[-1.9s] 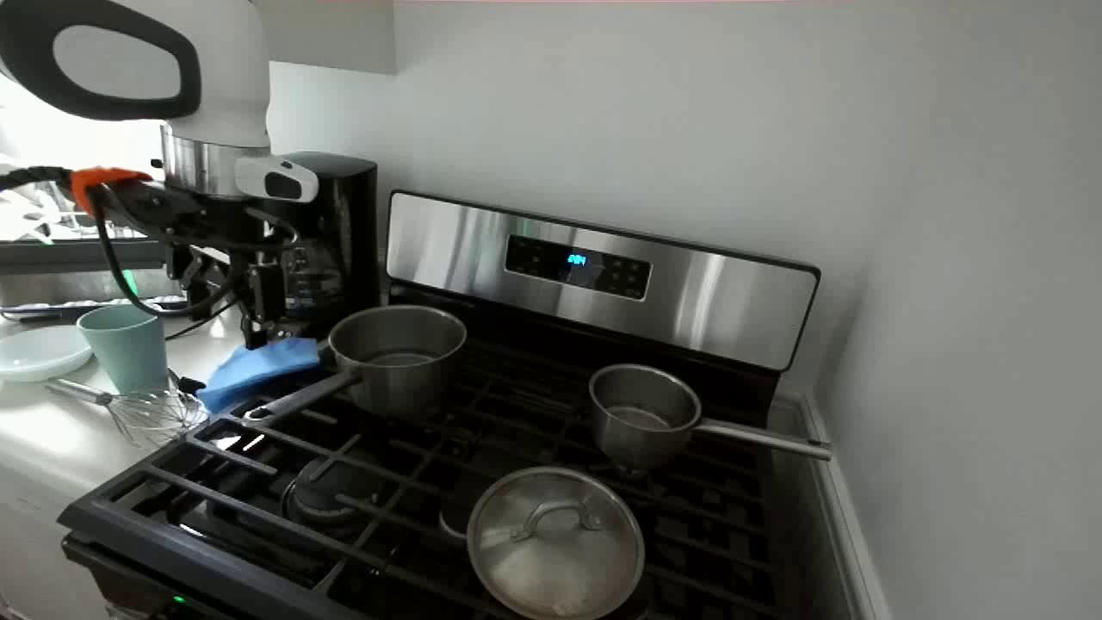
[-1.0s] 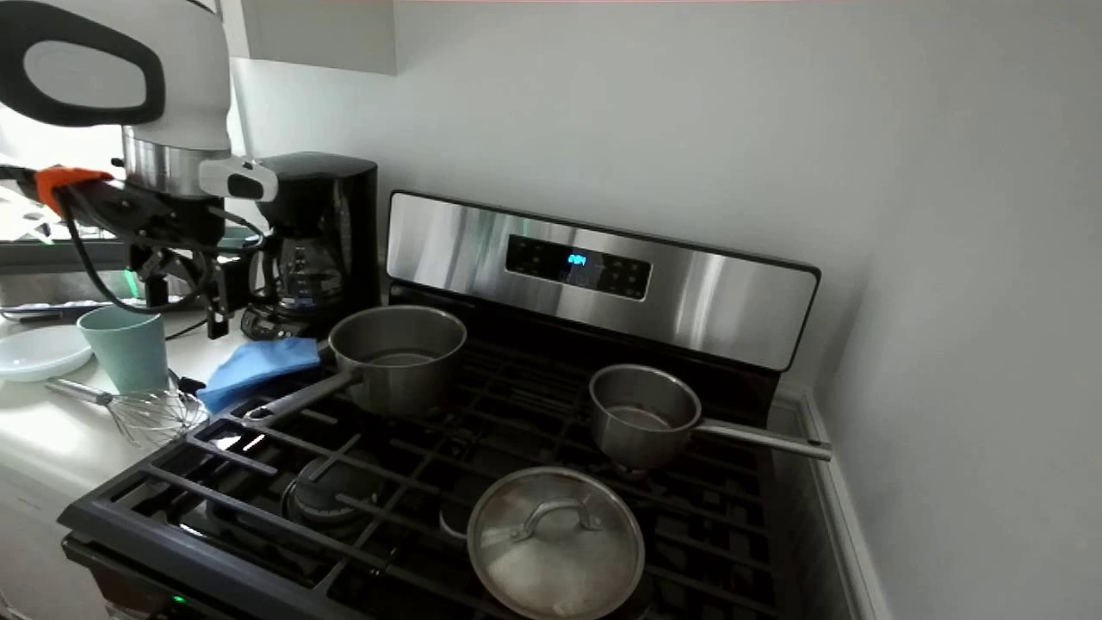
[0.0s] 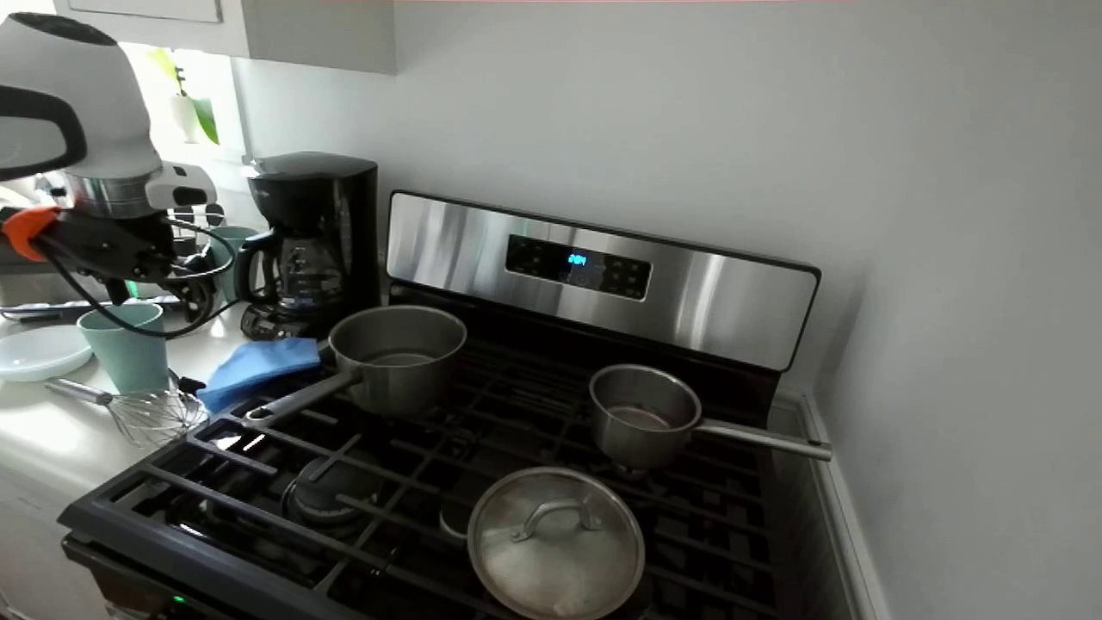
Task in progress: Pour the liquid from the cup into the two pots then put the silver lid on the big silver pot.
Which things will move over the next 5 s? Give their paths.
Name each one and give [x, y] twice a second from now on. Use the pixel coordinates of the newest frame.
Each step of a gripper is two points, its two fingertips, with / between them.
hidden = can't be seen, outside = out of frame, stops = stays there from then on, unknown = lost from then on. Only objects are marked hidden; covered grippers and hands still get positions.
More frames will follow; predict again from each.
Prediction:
mint green cup: [126, 350] [126, 350] [131, 351] [135, 353] [143, 346] [161, 307] [224, 272] [248, 258] [343, 240] [404, 239] [423, 241]
gripper: [191, 319]/[125, 304] [198, 334]/[140, 324] [190, 348]/[149, 341] [173, 345]/[167, 344] [170, 341]/[167, 340] [191, 294]/[188, 293] [249, 241]/[246, 241] [258, 231]/[255, 231] [354, 209]/[352, 210] [409, 208]/[407, 209] [412, 205]/[411, 207]

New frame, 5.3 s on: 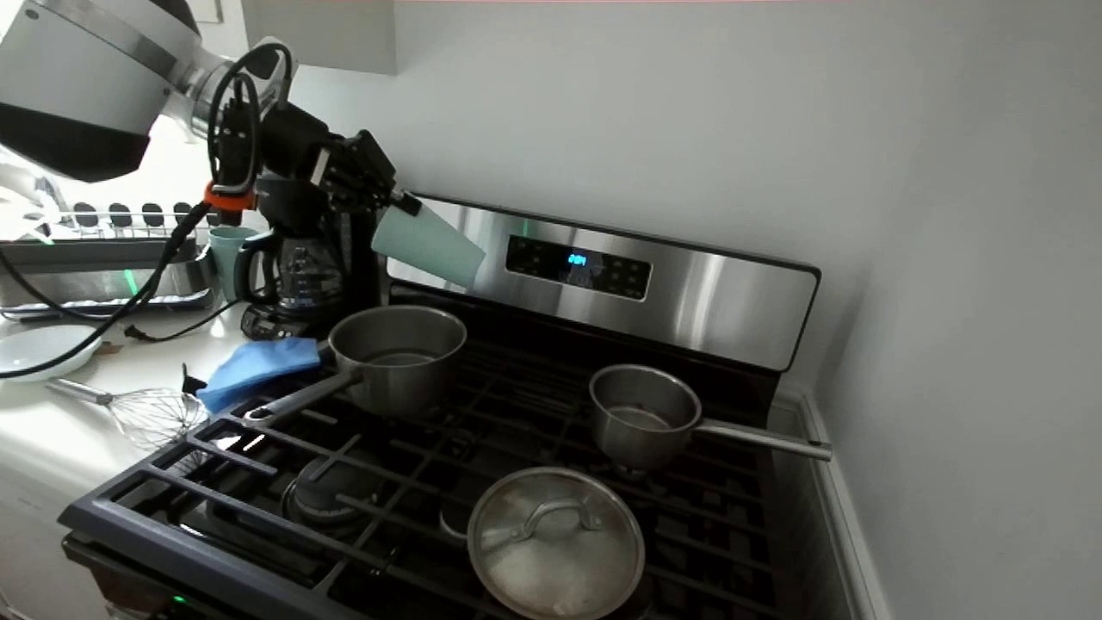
mint green cup: [429, 243] [441, 240] [450, 236] [455, 229] [461, 223] [466, 225] [473, 232] [480, 243] [487, 255] [550, 271] [612, 288]
gripper: [417, 211]/[416, 213] [426, 208]/[426, 210] [431, 210]/[430, 212] [435, 203]/[435, 205] [441, 193]/[440, 196] [445, 195]/[444, 197] [453, 205]/[453, 207] [465, 220]/[464, 222] [476, 223]/[475, 225] [536, 237]/[536, 238] [599, 262]/[599, 263]

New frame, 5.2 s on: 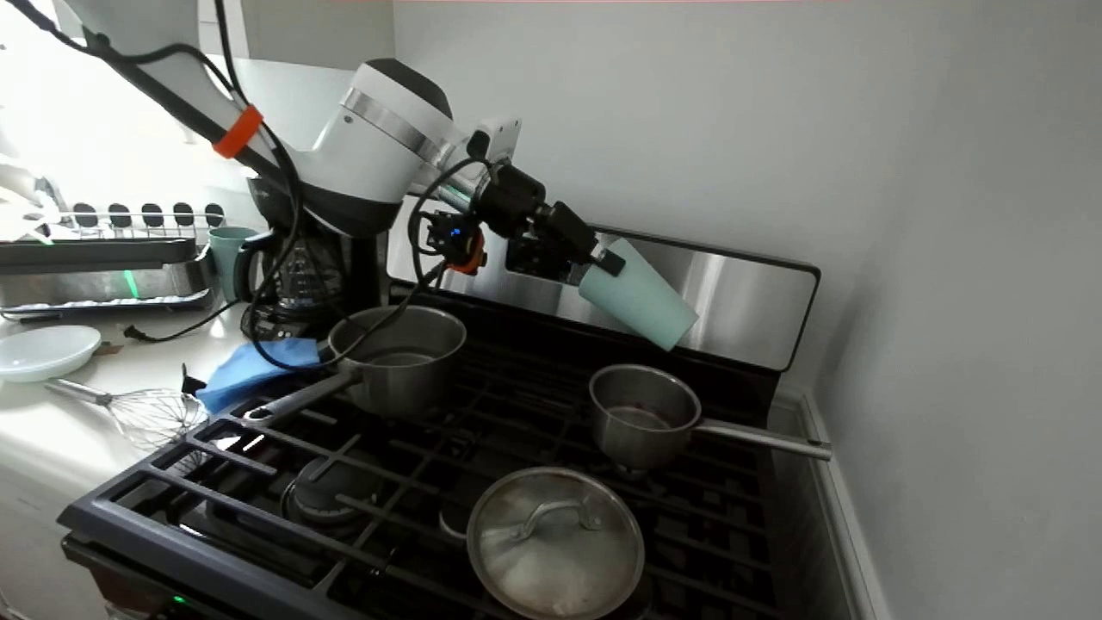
mint green cup: [637, 294] [664, 301] [690, 308] [707, 306] [724, 293] [733, 286] [738, 281] [742, 277] [712, 268] [682, 259] [644, 252]
gripper: [621, 268]/[621, 269] [661, 281]/[660, 282] [675, 281]/[675, 282] [686, 281]/[686, 282] [699, 266]/[699, 267] [707, 251]/[707, 253] [709, 250]/[709, 252] [712, 245]/[712, 247] [712, 250]/[711, 252] [690, 230]/[690, 232] [632, 218]/[631, 220]

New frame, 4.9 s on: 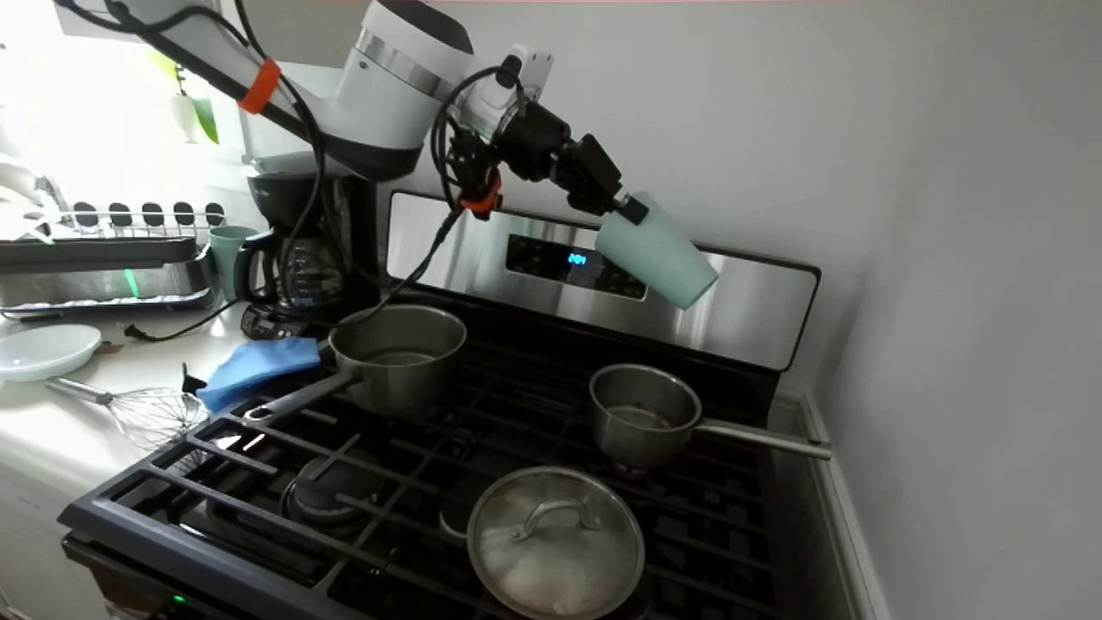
mint green cup: [656, 251] [567, 257] [478, 263] [412, 266] [340, 239] [230, 247] [162, 272] [154, 294] [168, 310] [175, 314] [188, 316]
gripper: [642, 217]/[642, 219] [546, 232]/[545, 233] [430, 238]/[429, 238] [424, 242]/[423, 242] [358, 214]/[356, 214] [247, 222]/[244, 222] [181, 252]/[177, 251] [194, 274]/[191, 274] [199, 288]/[196, 288] [202, 301]/[199, 301] [220, 303]/[216, 303]

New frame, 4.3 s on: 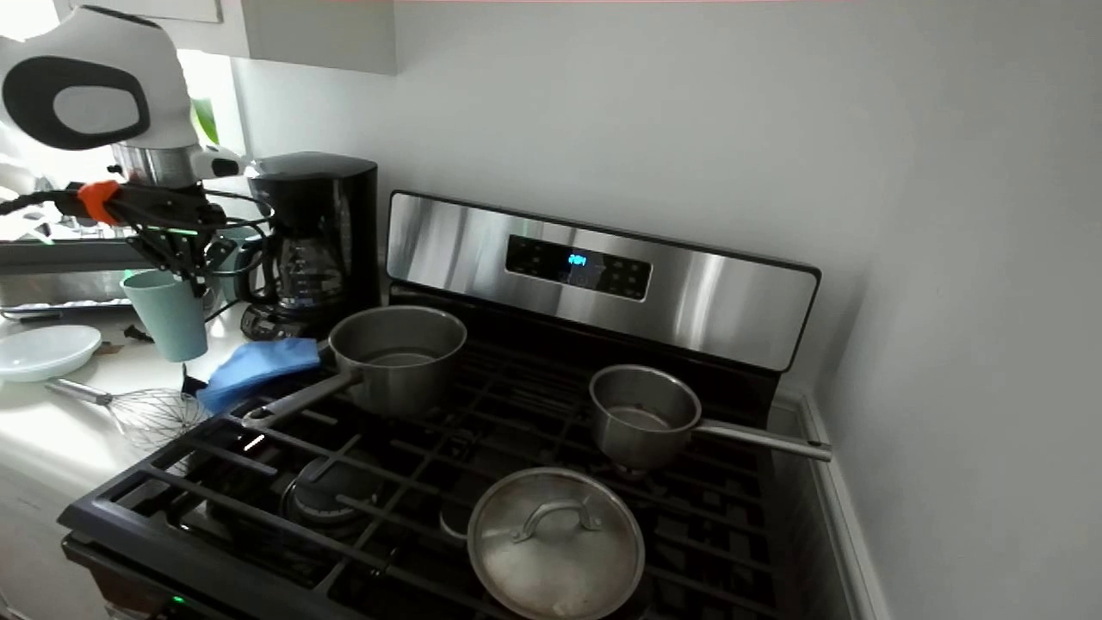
mint green cup: [169, 313] [182, 315] [195, 317] stops
gripper: [199, 296]/[195, 296] [212, 299]/[209, 299] [234, 304]/[216, 300] [276, 288]/[235, 276] [331, 271]/[293, 253] [381, 288]/[359, 269] [390, 299]/[380, 277] [429, 318]/[423, 295] [466, 363]/[451, 332] [477, 396]/[459, 359] [495, 424]/[473, 385]

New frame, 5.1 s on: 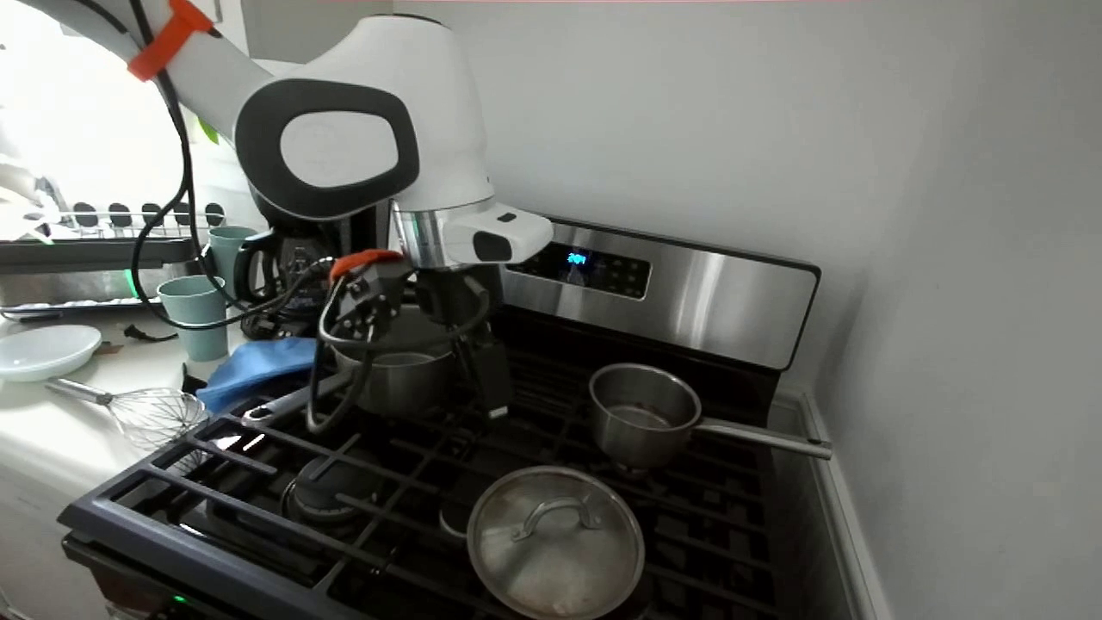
silver lid: [556, 542] [556, 542] [556, 542] [555, 540] [555, 538] [557, 523] [547, 444] [478, 369] [408, 320] [397, 318] [398, 325]
gripper: [500, 432]/[476, 392] [535, 485]/[503, 440] [560, 525]/[528, 476] [572, 537]/[548, 501] [570, 528]/[563, 519] [570, 520]/[567, 515] [566, 435]/[562, 431] [495, 341]/[491, 339] [418, 307]/[414, 307] [410, 304]/[405, 304] [410, 311]/[405, 312]

